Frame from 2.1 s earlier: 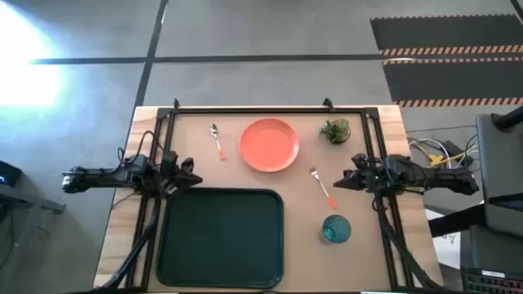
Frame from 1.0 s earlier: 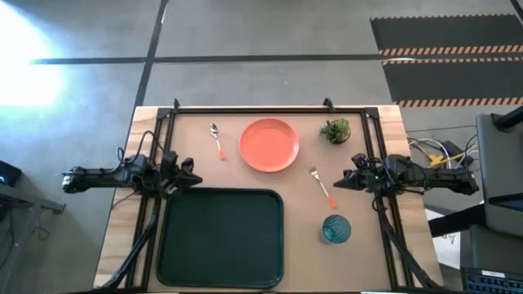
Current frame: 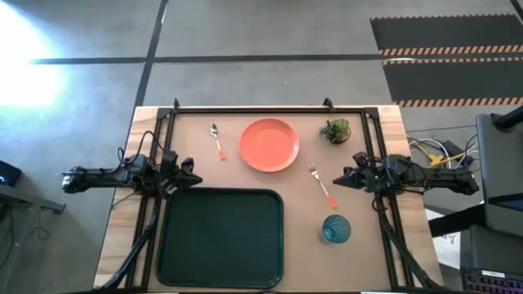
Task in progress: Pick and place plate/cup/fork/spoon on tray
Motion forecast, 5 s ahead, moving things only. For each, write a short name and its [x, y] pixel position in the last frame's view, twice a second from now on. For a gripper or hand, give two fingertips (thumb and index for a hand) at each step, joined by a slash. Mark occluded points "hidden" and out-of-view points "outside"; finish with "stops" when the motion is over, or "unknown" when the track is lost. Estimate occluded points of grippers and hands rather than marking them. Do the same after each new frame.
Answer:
robot's left gripper: [203, 181]/[203, 181] [203, 181]/[203, 181] [203, 171]/[203, 171] [200, 152]/[198, 158] [220, 151]/[222, 162] [237, 150]/[240, 163] [247, 159]/[246, 171] [247, 162]/[246, 173] [246, 158]/[245, 169] stops
robot's right gripper: [331, 184]/[331, 184] [330, 175]/[330, 175] [333, 167]/[333, 167] [346, 152]/[346, 152] [339, 144]/[336, 138] [304, 154]/[301, 146] [312, 147]/[307, 138] [323, 145]/[318, 136] [319, 147]/[314, 139] stops

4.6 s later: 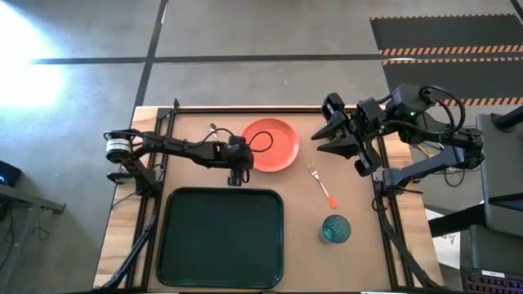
coral plate: [269, 145] [270, 144] [270, 144] [256, 136] [247, 151] [233, 178] [230, 204] [229, 231] [229, 244] [236, 244] [244, 243]
robot's left gripper: [248, 156]/[247, 167] [248, 159]/[247, 169] [252, 157]/[251, 165] [249, 158]/[249, 158] [241, 175]/[241, 175] [229, 205]/[229, 205] [225, 235]/[225, 235] [222, 265]/[222, 265] [225, 282]/[225, 283] [240, 281]/[240, 281] [247, 279]/[247, 279]

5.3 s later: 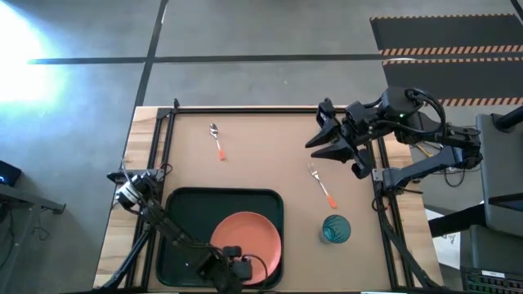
coral plate: [245, 248] [244, 247] [244, 247] [244, 247] [244, 247] [244, 247] [244, 247] [250, 241] [259, 232] [263, 227] [263, 226]
dark green tray: [221, 238] [221, 238] [221, 238] [221, 238] [221, 238] [221, 238] [221, 238] [227, 233] [235, 225] [239, 221] [240, 220]
robot's left gripper: [244, 282]/[244, 287] [237, 272]/[237, 281] [232, 203]/[236, 212] [208, 159]/[213, 167] [201, 157]/[206, 165] [201, 157]/[206, 165] stops
robot's right gripper: [312, 154]/[307, 147] [313, 157]/[308, 150] [305, 171]/[301, 165] [277, 187]/[276, 186] [270, 213]/[270, 213] [270, 208]/[270, 208] [271, 204]/[271, 204] [276, 202]/[276, 202] [284, 189]/[284, 189] [285, 182]/[285, 182] [264, 159]/[264, 159]

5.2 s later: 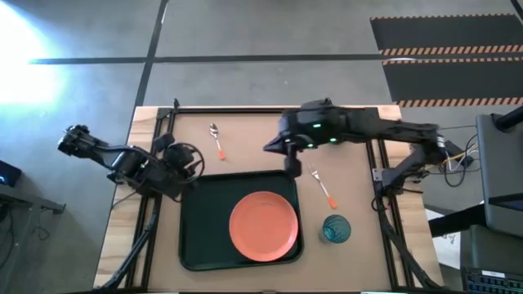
robot's left gripper: [197, 151]/[201, 159] [185, 143]/[191, 153] [205, 156]/[212, 165] [215, 142]/[224, 146] [217, 155]/[225, 159] [222, 142]/[231, 147] [224, 134]/[229, 143] [216, 137]/[215, 148] [221, 136]/[218, 146] [228, 135]/[225, 145] [228, 138]/[224, 148]
robot's right gripper: [266, 148]/[266, 148] [290, 144]/[290, 143] [282, 147]/[282, 147] [282, 147]/[282, 147] [284, 149]/[284, 149] [286, 153]/[286, 153] [287, 153]/[287, 153] [286, 151]/[286, 151] [282, 152]/[282, 152] stops

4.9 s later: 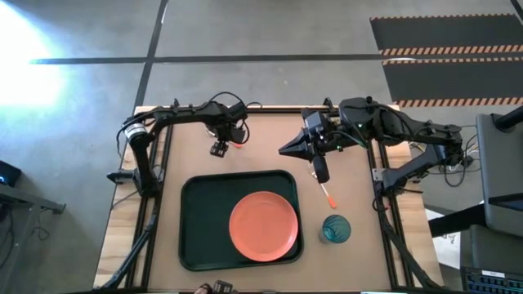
human hand: [207, 292]/[204, 287] [206, 292]/[203, 287] [206, 292]/[204, 286] [208, 290]/[208, 281] [204, 286]/[203, 275] [199, 285]/[199, 274] [195, 292]/[190, 287] [195, 292]/[190, 289] outside outside outside
robot's left gripper: [229, 138]/[225, 147] [229, 139]/[226, 149] [228, 143]/[225, 152] [235, 130]/[233, 139] [233, 124]/[233, 134] [230, 123]/[231, 133] [230, 132]/[230, 138] stops
robot's right gripper: [280, 152]/[280, 152] [280, 152]/[280, 152] [276, 154]/[276, 154] [273, 156]/[273, 156] [273, 157]/[273, 157] [274, 159]/[274, 159] stops

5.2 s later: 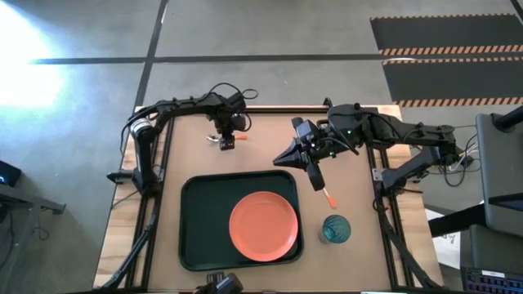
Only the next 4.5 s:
orange-handled spoon: [227, 138] [227, 137] [227, 136] [226, 134] [226, 134] [226, 134] [227, 136] [222, 136] [212, 140] [199, 164]
robot's left gripper: [230, 137]/[230, 143] [228, 137]/[229, 143] [228, 127]/[230, 133] [225, 129]/[227, 135] [225, 131]/[228, 137] [224, 138]/[227, 144] [225, 143]/[225, 143] [223, 141]/[223, 141] [213, 137]/[213, 137] [199, 164]/[199, 164]

